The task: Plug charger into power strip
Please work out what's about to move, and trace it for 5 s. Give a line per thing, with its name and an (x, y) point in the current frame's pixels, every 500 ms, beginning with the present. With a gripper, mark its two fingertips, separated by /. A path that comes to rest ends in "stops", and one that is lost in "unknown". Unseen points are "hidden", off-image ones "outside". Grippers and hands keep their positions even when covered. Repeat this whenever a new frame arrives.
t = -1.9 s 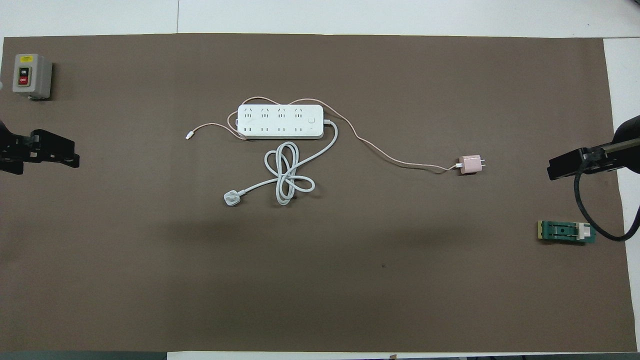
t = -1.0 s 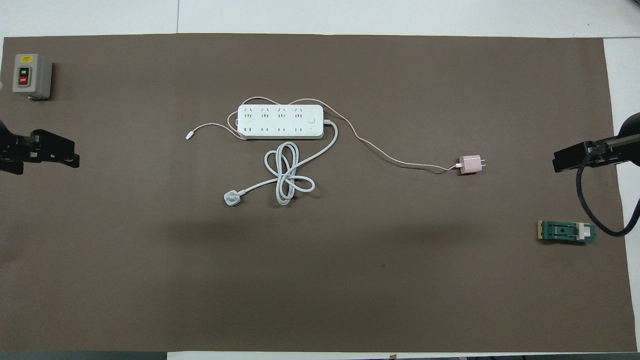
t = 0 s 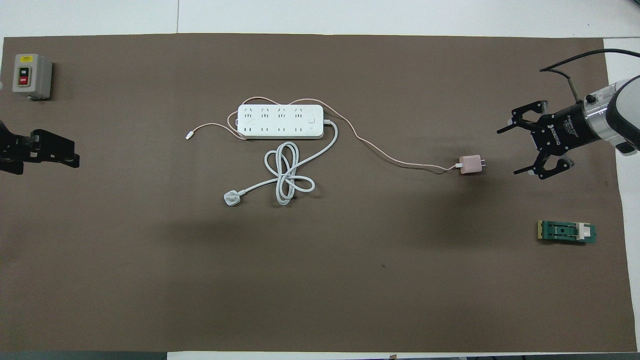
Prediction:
pink charger with cable: (471, 164) (471, 164) (471, 164) (471, 163) (464, 157) (450, 148) (375, 150) (299, 153) (261, 152) stops
robot's left gripper: (73, 161)/(20, 169) (73, 161)/(20, 169) (73, 161)/(20, 169) (73, 161)/(20, 169) (73, 161)/(20, 169) (73, 161)/(20, 169) (73, 161)/(20, 169) (83, 158)/(34, 166) (100, 137)/(73, 148) (126, 118)/(123, 130) (154, 115)/(168, 134)
robot's right gripper: (516, 170)/(499, 133) (492, 171)/(481, 136) (475, 173)/(467, 140) (469, 177)/(461, 148) (465, 174)/(460, 156) (447, 159)/(442, 140) (377, 141)/(372, 120) (285, 155)/(281, 132) (257, 168)/(253, 144) stops

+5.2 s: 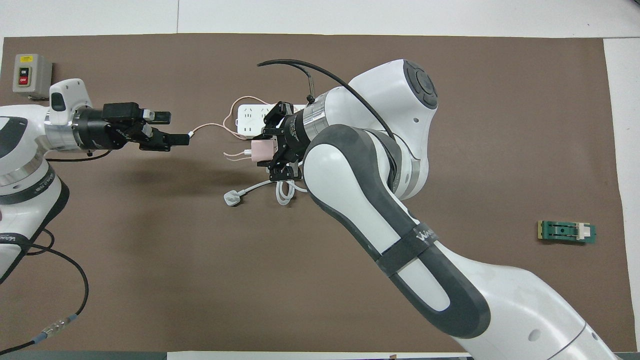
pink charger with cable: (262, 150) (263, 149) (265, 148) (265, 148) (265, 148) (265, 148) (263, 148) (260, 148) (232, 147) (158, 132) (126, 117)
robot's left gripper: (166, 118)/(183, 138) (207, 117)/(224, 133) (236, 126)/(247, 135) (252, 136)/(261, 143) (254, 147)/(264, 155) (255, 149)/(265, 158) (263, 151)/(268, 157) (263, 153)/(266, 155) (236, 152)/(237, 154) (160, 138)/(158, 137) (124, 126)/(119, 123)
robot's right gripper: (260, 165)/(257, 141) (261, 164)/(258, 141) (262, 162)/(260, 139) (262, 162)/(260, 139) (262, 162)/(260, 139) (262, 163)/(260, 139) (261, 163)/(259, 140) (259, 163)/(256, 140) (269, 165)/(266, 122) (333, 129)/(331, 83) (444, 134)/(414, 100)

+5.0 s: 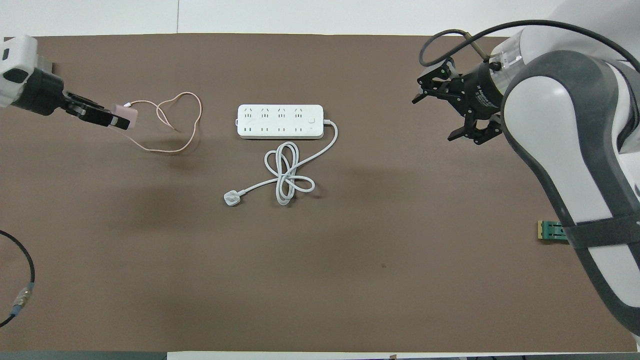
pink charger with cable: (125, 116) (175, 95) (209, 99) hidden hidden hidden hidden hidden hidden hidden hidden
robot's left gripper: (126, 124)/(121, 121) (179, 100)/(173, 92) (202, 107)/(198, 97) (227, 117)/(224, 106) (234, 119)/(232, 108) (233, 124)/(232, 113) (235, 128)/(233, 117) stops
robot's right gripper: (450, 134)/(417, 101) (532, 117)/(484, 115) (593, 165)/(538, 168) stops

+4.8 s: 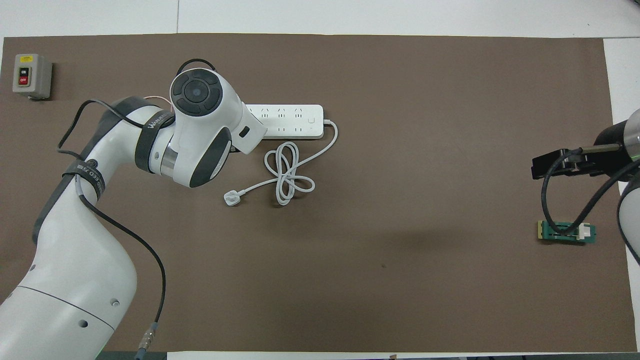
robot's left gripper: (237, 131)/(236, 121) (240, 133)/(238, 122) (240, 133)/(238, 122) (240, 134)/(239, 123) (240, 133)/(239, 122) (241, 133)/(240, 122) (241, 132)/(241, 122) (241, 132)/(241, 121) (242, 132)/(242, 122) (242, 132)/(242, 122) (244, 124)/(242, 88)

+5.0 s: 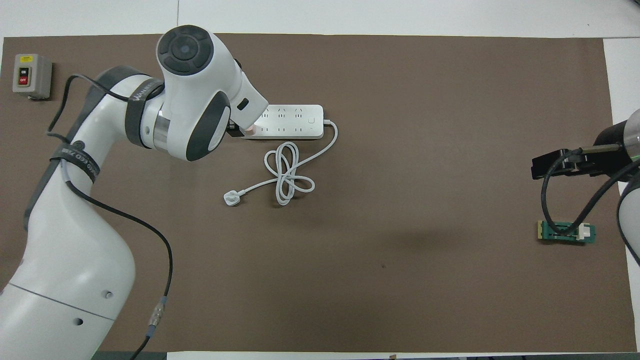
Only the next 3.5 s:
robot's left gripper: (242, 123)/(239, 86) (196, 121)/(179, 79) (105, 135)/(63, 112) (81, 131)/(29, 137) (62, 136)/(8, 145) (64, 151)/(9, 160) (49, 167)/outside (53, 164)/outside

